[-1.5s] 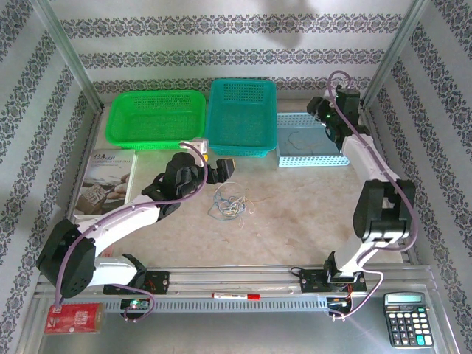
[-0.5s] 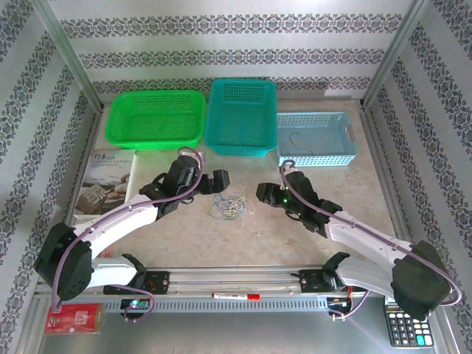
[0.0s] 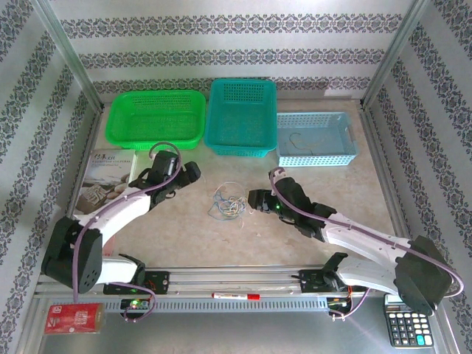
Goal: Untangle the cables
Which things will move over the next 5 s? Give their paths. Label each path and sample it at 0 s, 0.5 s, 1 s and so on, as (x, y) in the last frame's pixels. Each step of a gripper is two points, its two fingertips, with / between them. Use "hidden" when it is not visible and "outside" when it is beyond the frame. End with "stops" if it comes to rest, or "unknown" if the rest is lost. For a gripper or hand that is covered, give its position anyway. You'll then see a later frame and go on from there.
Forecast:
blue cable: (223, 207) hidden hidden hidden hidden hidden (229, 181) (226, 183) (227, 185) stops
blue cable: (228, 206) hidden hidden hidden hidden hidden (231, 189) (226, 192) stops
white cable: (232, 198) (225, 193) (218, 188) (217, 187) (217, 187) (220, 188) (226, 190) stops
yellow-orange cable: (243, 205) hidden hidden hidden hidden (225, 222) (225, 220) (222, 223) stops
robot's left gripper: (175, 178)/(195, 169) (183, 181)/(203, 173) (166, 173)/(187, 162) (151, 169)/(170, 154) (152, 169)/(171, 154) (154, 170)/(172, 156) (161, 171)/(178, 158) (177, 172)/(192, 161) (195, 170)/(207, 160) (208, 171)/(218, 164) (221, 173)/(229, 167)
robot's right gripper: (251, 191)/(263, 191) (238, 205)/(249, 203) (202, 209)/(209, 205) (204, 215)/(212, 209) (209, 215)/(213, 211) (211, 203)/(211, 203) (224, 165)/(224, 165) (223, 158)/(223, 158) (232, 158)/(232, 158) stops

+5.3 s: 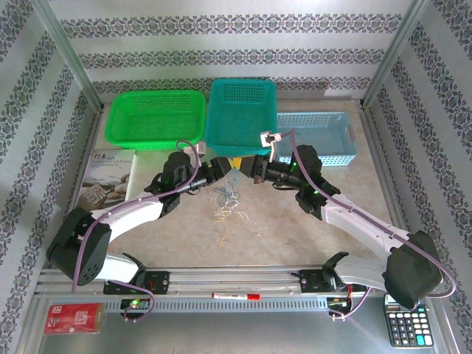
blue cable: (228, 186) (228, 186) (228, 186) (229, 186) (228, 180) (228, 173) (228, 162) (231, 143) (225, 127) (206, 112) (187, 97)
robot's left gripper: (225, 167)/(233, 162) (226, 165)/(235, 160) (230, 167)/(235, 164) (230, 165)/(231, 165) (223, 153)/(223, 153) (223, 125)/(223, 125) (229, 113)/(229, 113) (232, 89)/(232, 89) (222, 57)/(222, 56) (204, 39)/(204, 39) (165, 17)/(165, 17)
robot's right gripper: (235, 156)/(235, 156) (235, 157)/(235, 157) (235, 157)/(235, 157) (238, 156)/(238, 156) (246, 160)/(247, 160) (245, 169)/(253, 170) (242, 176)/(252, 172) (225, 178)/(239, 170) (229, 182)/(244, 177) (232, 185)/(246, 182) (243, 178)/(258, 176)

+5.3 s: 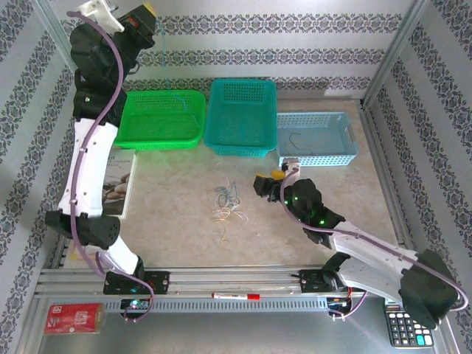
blue cable: (176, 88) (170, 108) (166, 124) stops
blue cable: (226, 195) (226, 195) (226, 195) (226, 195) (226, 195) (228, 187) (230, 179) (231, 175) stops
white cable: (231, 210) (231, 210) (231, 210) (231, 210) (231, 210) (232, 209) (233, 208) (236, 206) (240, 205) stops
yellow-orange cable: (221, 224) (221, 224) (221, 224) (221, 224) (221, 224) (222, 223) (224, 222) (225, 220) (227, 217) stops
robot's left gripper: (145, 4)/(146, 4) (139, 21)/(139, 21) (132, 84)/(146, 75) (121, 78)/(140, 64) (172, 151)/(189, 140) (177, 178)/(194, 167) (178, 177)/(194, 166) (182, 175)/(196, 163) (193, 166)/(204, 155) (212, 165)/(221, 157) (218, 159)/(225, 153)
robot's right gripper: (258, 172)/(273, 170) (268, 176)/(282, 175) (264, 177)/(279, 176) (260, 179)/(274, 179) (244, 185)/(256, 184) (233, 187)/(243, 186) (237, 183)/(237, 183) (241, 155)/(241, 155) stops

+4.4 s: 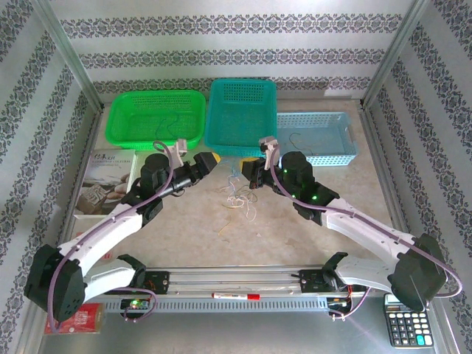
blue cable: (232, 171) (232, 171) (232, 171) (232, 171) (234, 168) (235, 155) (238, 146) (240, 123) (217, 112) (190, 94) (168, 100)
yellow-orange cable: (229, 214) (229, 214) (229, 214) (229, 214) (229, 214) (227, 217) (227, 216) (237, 206) (230, 213) stops
robot's left gripper: (210, 165)/(219, 157) (218, 160)/(226, 153) (220, 158)/(226, 153) (224, 161)/(229, 157) (228, 150)/(228, 150) (231, 116)/(231, 116) (234, 106)/(234, 106) (229, 78)/(229, 78) (203, 50)/(203, 50) (161, 42)/(161, 42) (141, 34)/(141, 33)
robot's right gripper: (242, 158)/(242, 158) (242, 158)/(242, 158) (242, 158)/(242, 158) (241, 158)/(241, 158) (242, 160)/(243, 160) (238, 167)/(249, 163) (233, 164)/(246, 159) (234, 160)/(246, 158) (239, 171)/(251, 171) (243, 167)/(256, 166) (257, 167)/(280, 167)

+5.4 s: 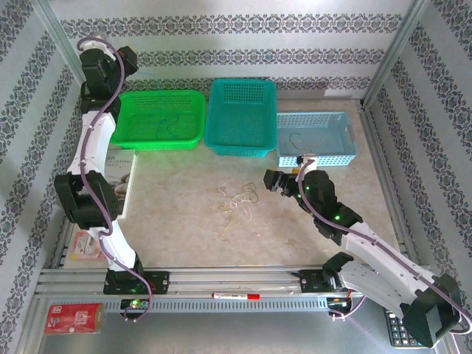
blue cable: (155, 104) (153, 129) stops
white cable: (232, 197) (232, 197) (232, 197) (232, 197) (232, 197) (232, 197) (230, 182) (229, 168) (229, 164) (227, 159) (231, 146)
white cable: (240, 203) (240, 203) (240, 203) (240, 203) (240, 203) (240, 203) (239, 202) (237, 199) (235, 196) stops
yellow-orange cable: (228, 215) (228, 215) (228, 215) (228, 215) (228, 215) (228, 215) (227, 212) (228, 207) (228, 202) (226, 199) (223, 198)
robot's left gripper: (129, 47)/(129, 46) (125, 77)/(142, 64) (133, 93)/(148, 77) (176, 159)/(189, 147) (175, 162)/(187, 149) (175, 162)/(187, 149) (175, 161)/(187, 148) (184, 162)/(198, 154) (198, 171)/(215, 172) (217, 175)/(231, 178) (224, 183)/(231, 184)
robot's right gripper: (270, 166)/(294, 167) (264, 173)/(282, 172) (261, 170)/(279, 169) (247, 168)/(261, 168) (238, 171)/(253, 169) (236, 167)/(245, 166) (238, 160)/(238, 160) (235, 149)/(235, 149) (235, 145)/(235, 145) (229, 145)/(229, 145) (242, 116)/(242, 116)

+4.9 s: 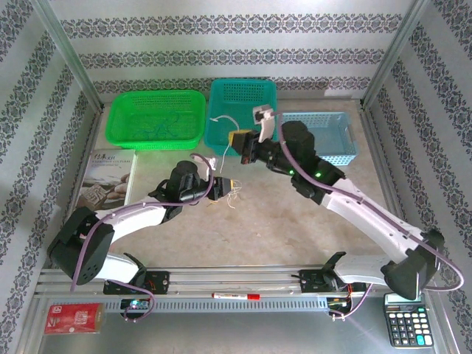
white cable: (226, 148) (250, 137) (274, 125) (293, 120) (299, 126) (300, 127) (293, 108) (265, 91) (237, 112) (235, 127) (235, 127)
white cable: (232, 192) (234, 197) (236, 202) stops
yellow-orange cable: (223, 197) (224, 202) (226, 207) stops
robot's left gripper: (226, 179)/(233, 181) (220, 188)/(227, 189) (216, 184)/(230, 187) (215, 162)/(234, 164) (212, 152)/(232, 152) (208, 149)/(228, 148) (206, 147)/(226, 145) (199, 146)/(218, 141) (187, 136)/(207, 130) (183, 145)/(201, 139) (184, 172)/(201, 165)
robot's right gripper: (232, 130)/(232, 130) (279, 87)/(279, 87) (301, 84)/(301, 84) (314, 89)/(314, 89) (325, 101)/(325, 101) (316, 115)/(316, 115) (319, 93)/(319, 93) (277, 50)/(278, 50) (250, 90)/(254, 91) (247, 79)/(258, 81) (236, 145)/(249, 144)

